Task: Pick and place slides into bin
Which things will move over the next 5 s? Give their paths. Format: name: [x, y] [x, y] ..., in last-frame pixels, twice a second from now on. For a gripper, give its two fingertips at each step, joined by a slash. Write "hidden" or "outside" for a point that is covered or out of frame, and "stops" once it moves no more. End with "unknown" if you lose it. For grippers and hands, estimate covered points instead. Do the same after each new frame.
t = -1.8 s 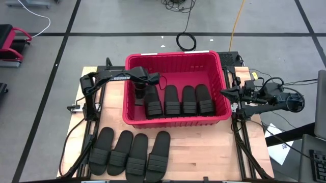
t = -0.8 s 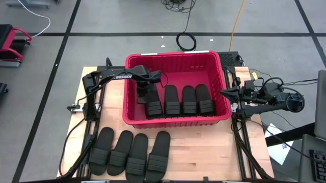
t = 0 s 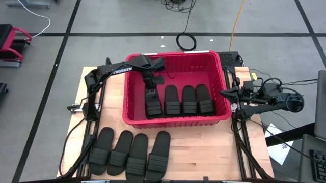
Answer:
robot's left gripper: [156, 96]/[156, 98] [156, 96]/[156, 102] [154, 100]/[155, 106] [155, 104]/[155, 110] [157, 105]/[157, 105] [158, 105]/[158, 105] [158, 104]/[158, 108] [159, 94]/[159, 102] [164, 67]/[163, 71] [154, 109]/[154, 109] [129, 137]/[129, 137]

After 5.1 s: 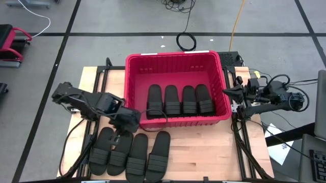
robot's left gripper: [130, 135]/[129, 135] [140, 129]/[140, 129] [143, 122]/[143, 122] [153, 128]/[153, 128] [159, 113]/[159, 113] [142, 116]/[142, 116] [139, 142]/[139, 142] [157, 159]/[157, 159] [157, 158]/[156, 164] [156, 148]/[154, 159] [157, 158]/[154, 167]
robot's right gripper: [223, 91]/[223, 91] [219, 112]/[219, 112] [221, 117]/[221, 117] [223, 115]/[223, 115] [224, 132]/[224, 132] [210, 138]/[210, 138] [214, 112]/[214, 112] [224, 111]/[224, 111] [229, 113]/[229, 113] stops

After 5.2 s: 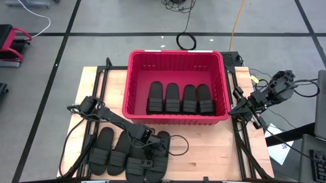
black slide sandal: [158, 156] [158, 158] [171, 106] [182, 75] [191, 65] [196, 75] [198, 74] [201, 66] [201, 78] [202, 79] [203, 80]
robot's left gripper: [156, 160]/[154, 168] [154, 168]/[154, 169] [169, 125]/[169, 125] [174, 65]/[174, 65] [185, 72]/[185, 72] [190, 76]/[190, 76] [193, 82]/[193, 82] [200, 67]/[200, 67] [201, 77]/[201, 77] [201, 81]/[201, 81] [204, 77]/[204, 77]
robot's right gripper: [229, 115]/[229, 115] [229, 114]/[229, 114] [230, 114]/[230, 114] [228, 108]/[228, 108] [225, 94]/[225, 94] [225, 90]/[225, 90] [228, 83]/[228, 83] [232, 72]/[232, 72] [228, 77]/[232, 72] [224, 83]/[229, 75] [223, 85]/[226, 79]

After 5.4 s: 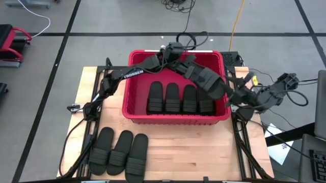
black slide sandal: [204, 81] [201, 86] [199, 88] [197, 87] [200, 83] [202, 83] [199, 85] [198, 92] [200, 96] stops
robot's left gripper: [205, 79]/[205, 79] [205, 84]/[205, 84] [203, 92]/[203, 92] [201, 92]/[201, 92] [198, 74]/[198, 75] [189, 59]/[188, 60] [166, 40]/[166, 40] [154, 33]/[154, 33] stops
robot's right gripper: [220, 82]/[223, 77] [214, 87]/[216, 82] [206, 88]/[207, 83] [203, 84]/[204, 84] [211, 80]/[211, 79] [215, 78]/[216, 78] [206, 79]/[206, 79] [206, 87]/[207, 87] [206, 95]/[206, 95] [204, 101]/[206, 98] [203, 101]/[205, 98]

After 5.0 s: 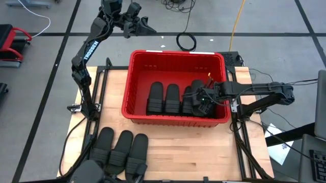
robot's right gripper: [203, 101]/[205, 98] [197, 98]/[198, 94] [203, 95]/[203, 91] [199, 87]/[198, 80] [200, 92]/[200, 88] [199, 94]/[199, 91] [203, 95]/[202, 92] [203, 97]/[203, 94] [204, 100]/[204, 99] [205, 97]/[205, 97] [206, 100]/[206, 100]

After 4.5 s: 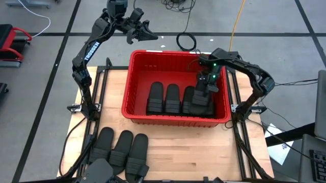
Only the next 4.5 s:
black slide sandal: [202, 94] [202, 96] [207, 99] [211, 103] [212, 103] stops
robot's left gripper: [157, 38]/[156, 38] [158, 37]/[157, 37] [158, 37]/[158, 37] [158, 36]/[158, 37] [158, 36]/[158, 37] [158, 37]/[158, 37] [158, 37]/[158, 37] [148, 43]/[148, 43] [133, 61]/[133, 61] [124, 87]/[124, 87]
robot's right gripper: [205, 97]/[205, 97] [206, 100]/[206, 100] [214, 108]/[214, 108] [220, 107]/[219, 106] [220, 106]/[219, 103] [219, 104]/[218, 100] [215, 99]/[215, 94] [201, 75]/[201, 73] [207, 68]/[207, 68] [207, 70]/[207, 70]

